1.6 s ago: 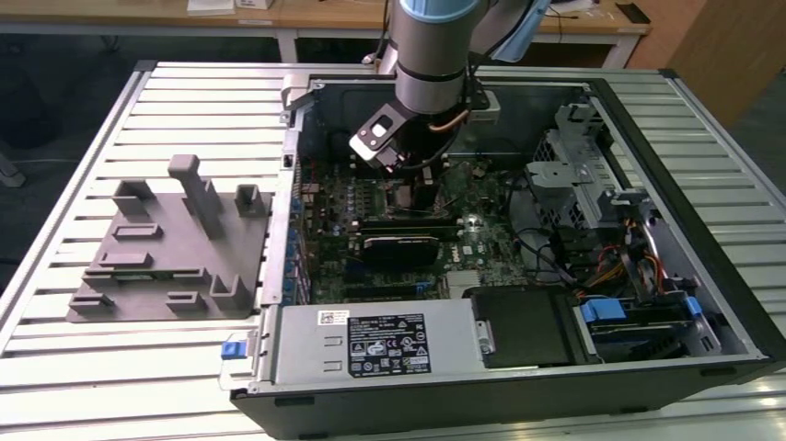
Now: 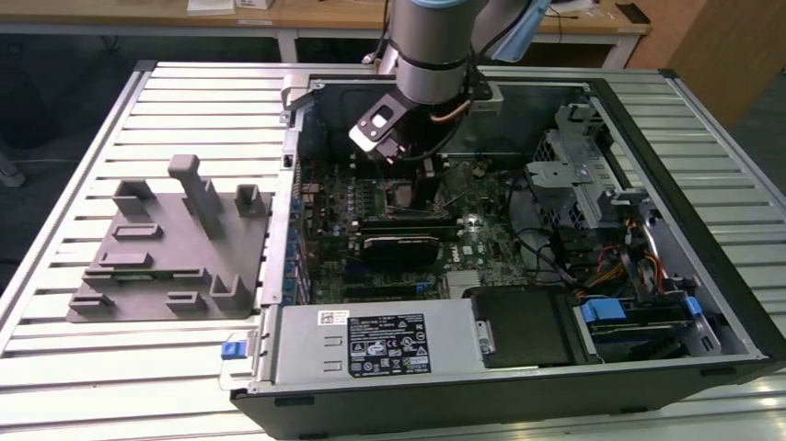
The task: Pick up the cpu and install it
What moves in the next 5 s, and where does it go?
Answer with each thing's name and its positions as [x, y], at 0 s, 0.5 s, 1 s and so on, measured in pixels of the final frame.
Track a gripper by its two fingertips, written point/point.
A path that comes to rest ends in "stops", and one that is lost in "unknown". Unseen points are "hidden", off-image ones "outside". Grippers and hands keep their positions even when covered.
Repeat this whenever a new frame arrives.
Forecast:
gripper: [415, 211]/[410, 185] [416, 208]/[411, 182] [416, 206]/[411, 180] [416, 206]/[411, 180] [416, 205]/[411, 182] [414, 199]/[412, 189] [413, 195]/[413, 193] [413, 194]/[413, 194] [415, 190]/[415, 189] stops

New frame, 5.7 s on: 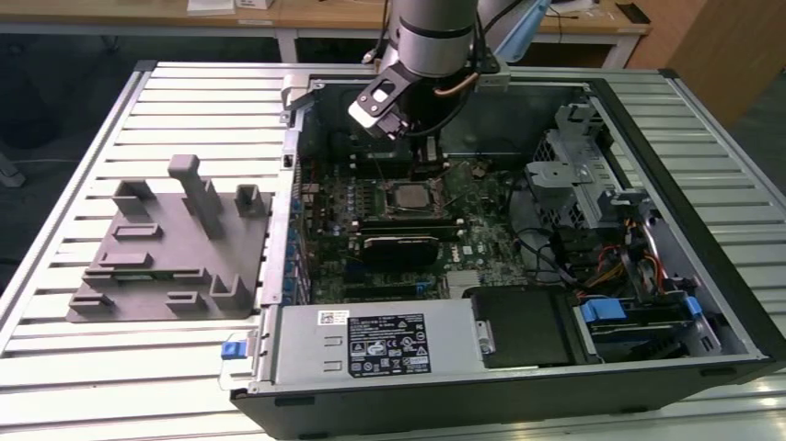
gripper: [416, 184]/[416, 184] [416, 182]/[416, 182] [417, 179]/[417, 178] [417, 175]/[417, 175] [418, 173]/[418, 173] [418, 173]/[418, 173] [421, 173]/[421, 173] [426, 173]/[426, 173] [431, 173]/[431, 173] [436, 173]/[436, 173] [441, 173]/[441, 173]

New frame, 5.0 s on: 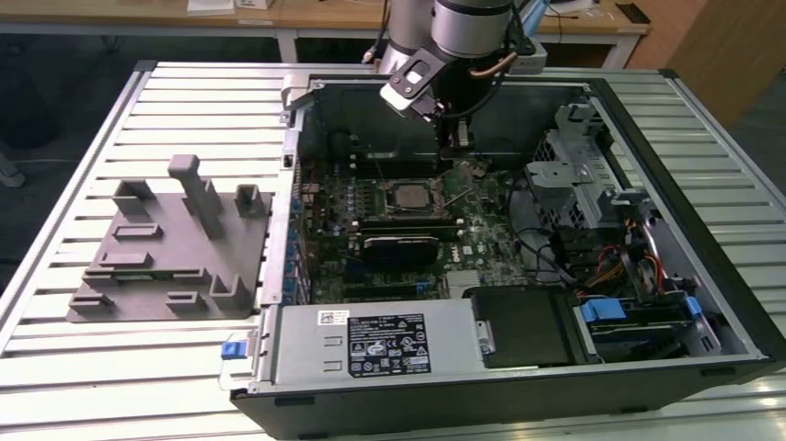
gripper: [441, 173]/[441, 173] [446, 173]/[446, 173] [452, 173]/[451, 173] [458, 173]/[458, 173] [468, 173]/[468, 173] [480, 173]/[480, 172] [485, 173]/[484, 172] [484, 175]/[484, 174] [483, 178]/[483, 178] stops

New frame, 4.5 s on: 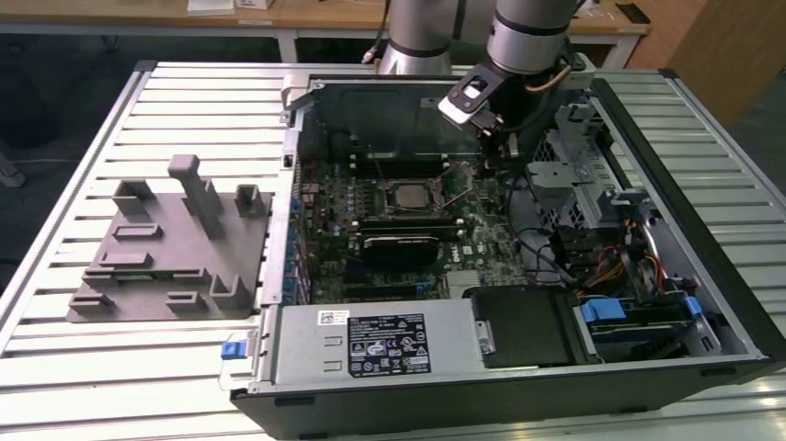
metal CPU socket retention plate: [454, 185] [454, 185] [454, 185] [454, 185] [454, 185] [452, 184] [447, 183] [440, 183] [434, 185] [428, 188] [422, 192]
gripper: [482, 180]/[482, 180] [481, 183]/[481, 182] [481, 183]/[481, 183] [480, 183]/[480, 183] [477, 183]/[477, 183] [472, 183]/[471, 183] [465, 183]/[464, 183] [455, 184]/[455, 183] [444, 184]/[444, 183] [439, 184]/[438, 184] [434, 185]/[434, 184]

